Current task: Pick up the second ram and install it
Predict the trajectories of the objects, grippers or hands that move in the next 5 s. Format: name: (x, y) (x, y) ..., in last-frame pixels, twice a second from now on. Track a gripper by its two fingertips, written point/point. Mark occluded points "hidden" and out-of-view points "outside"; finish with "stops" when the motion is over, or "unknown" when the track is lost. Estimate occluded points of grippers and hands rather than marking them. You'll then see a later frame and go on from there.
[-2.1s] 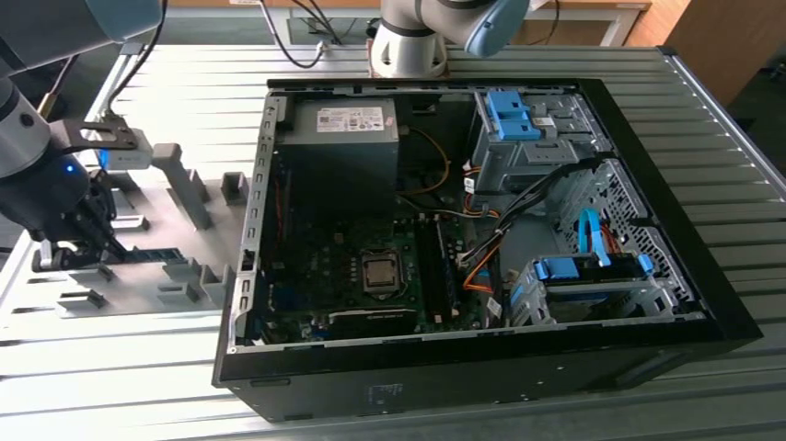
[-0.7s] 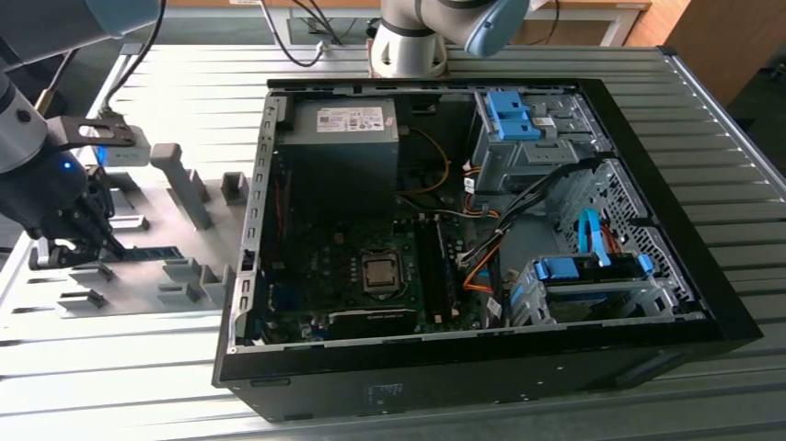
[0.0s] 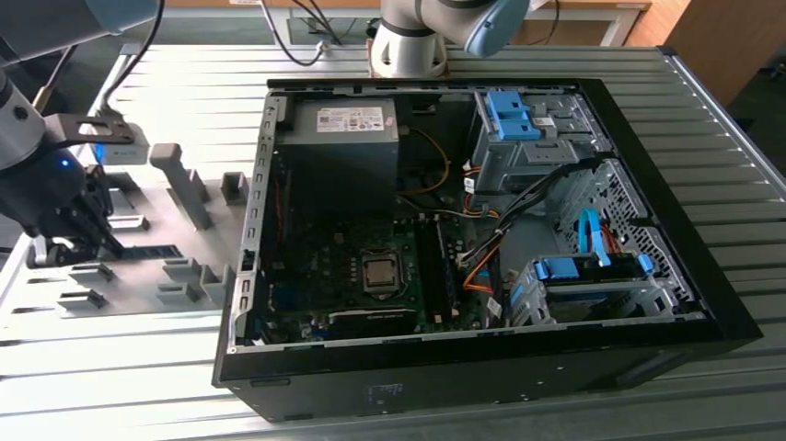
green RAM stick: (118, 254) (116, 251) (114, 249) (113, 248) (111, 246) (109, 244) (108, 242) (107, 240) stops
gripper: (116, 256)/(115, 259) (114, 254)/(113, 257) (112, 252)/(111, 255) (110, 250)/(109, 253) (108, 248)/(107, 251) (106, 246)/(105, 249) (105, 245)/(103, 248) (103, 243)/(102, 246) stops

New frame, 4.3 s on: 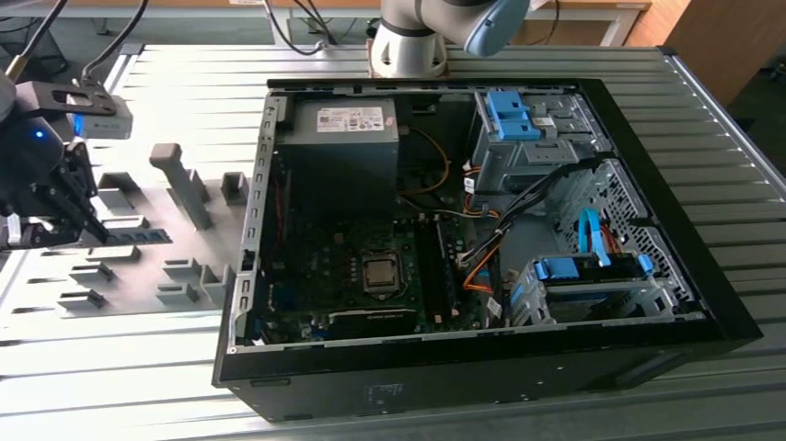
green RAM stick: (106, 238) (104, 237) (103, 236) (102, 234) (101, 233) (99, 231) (98, 229) (97, 227) stops
gripper: (101, 241)/(100, 244) (100, 240)/(99, 243) (99, 239)/(98, 242) (97, 237)/(96, 240) (96, 236)/(95, 239) (94, 234)/(93, 238) (93, 233)/(91, 236) (91, 231)/(90, 234) (89, 229)/(88, 232) stops

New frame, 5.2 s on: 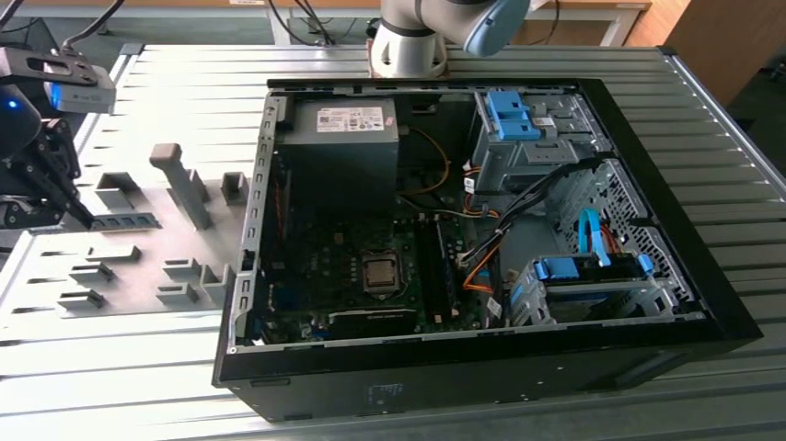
green RAM stick: (93, 223) (92, 222) (90, 221) (89, 219) (87, 217) (85, 215) (83, 213) (80, 211) (78, 209) stops
gripper: (86, 227)/(85, 230) (85, 226)/(84, 229) (84, 224)/(82, 227) (82, 222)/(80, 225) (80, 220)/(79, 224) (78, 219)/(77, 222) (76, 217)/(75, 220) (74, 215)/(73, 218) (72, 213)/(71, 216) stops

